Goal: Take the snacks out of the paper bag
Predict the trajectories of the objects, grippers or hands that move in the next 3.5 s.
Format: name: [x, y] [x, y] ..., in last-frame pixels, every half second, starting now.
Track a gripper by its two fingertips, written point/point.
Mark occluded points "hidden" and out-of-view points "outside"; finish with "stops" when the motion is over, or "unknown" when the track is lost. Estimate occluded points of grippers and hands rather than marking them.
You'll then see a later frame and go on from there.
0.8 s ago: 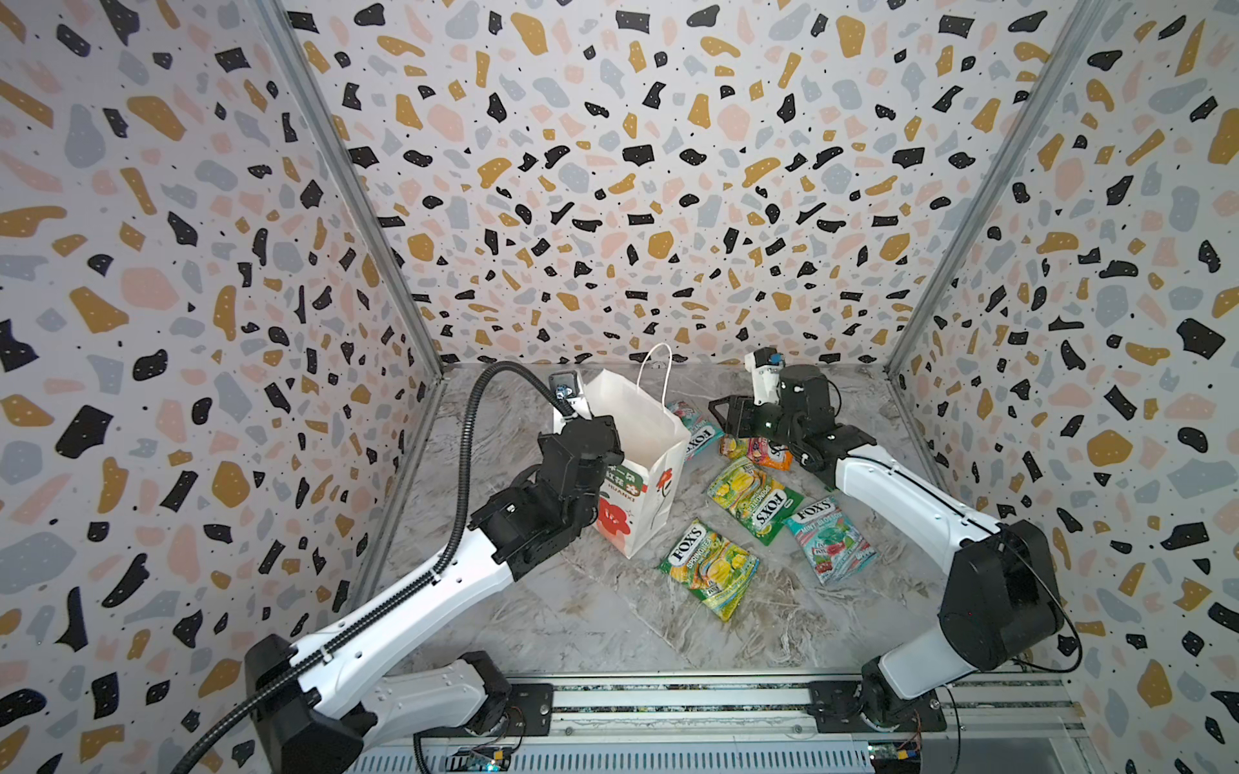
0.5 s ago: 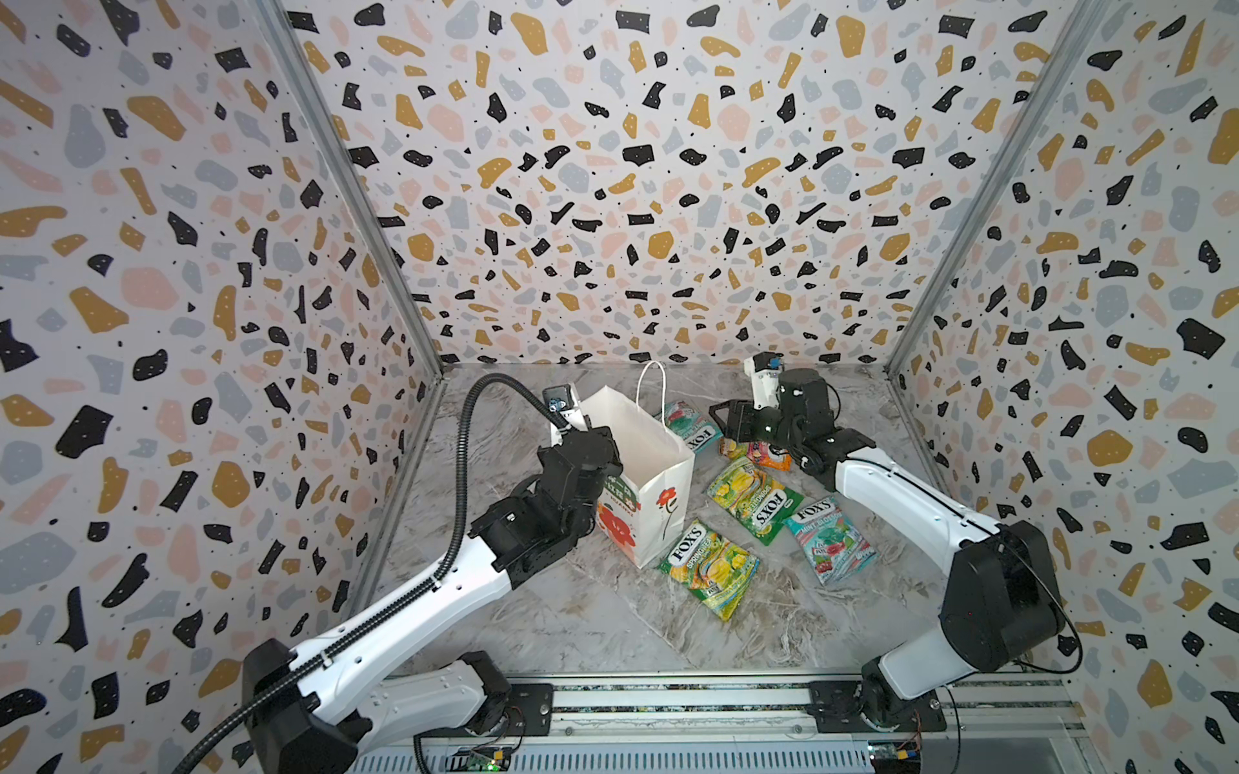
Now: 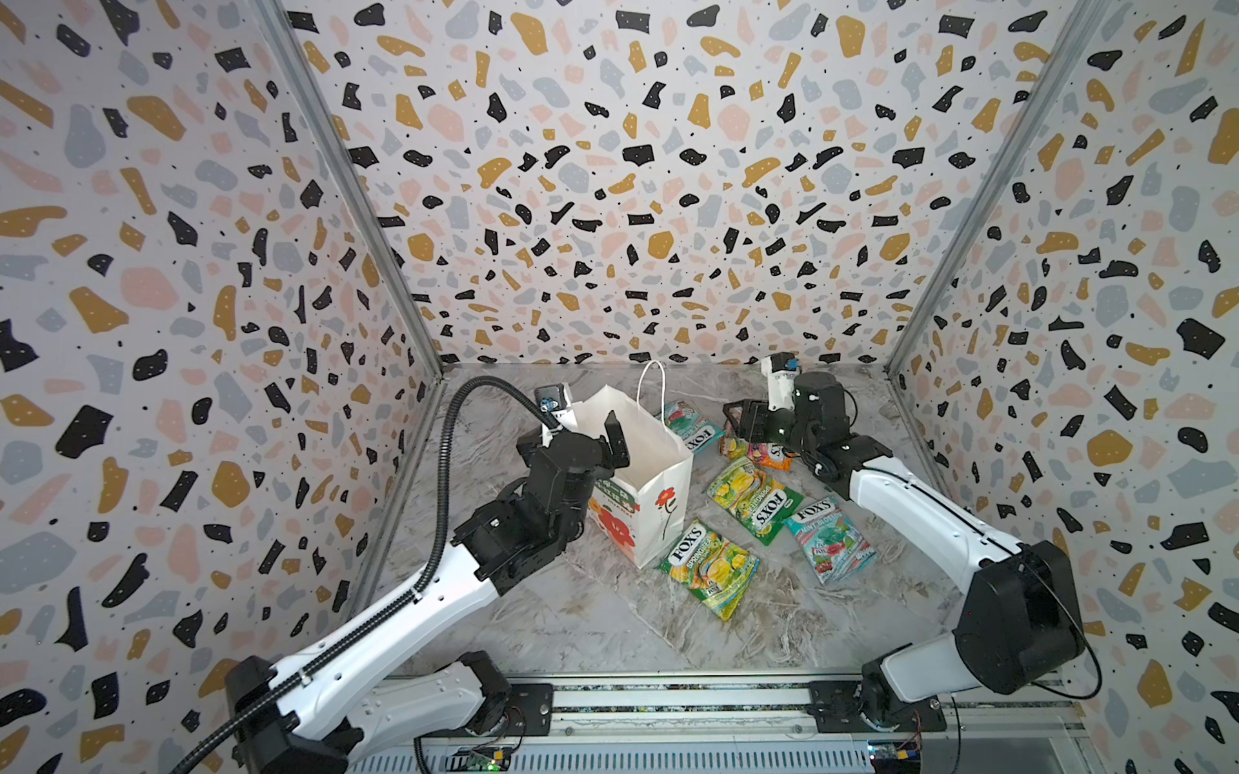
robot's left gripper: [551, 423]/[612, 415] [477, 393]/[549, 377] [399, 439]/[459, 405] [422, 497]/[472, 462] [449, 497]/[500, 476] [464, 491]/[517, 481] stops
robot's right gripper: [725, 406]/[746, 407] [782, 414]/[806, 420] [834, 442]/[863, 451] [847, 461]/[878, 471] [842, 466]/[878, 477] [834, 465]/[871, 473] [821, 480]/[859, 482] [816, 471]/[865, 474]

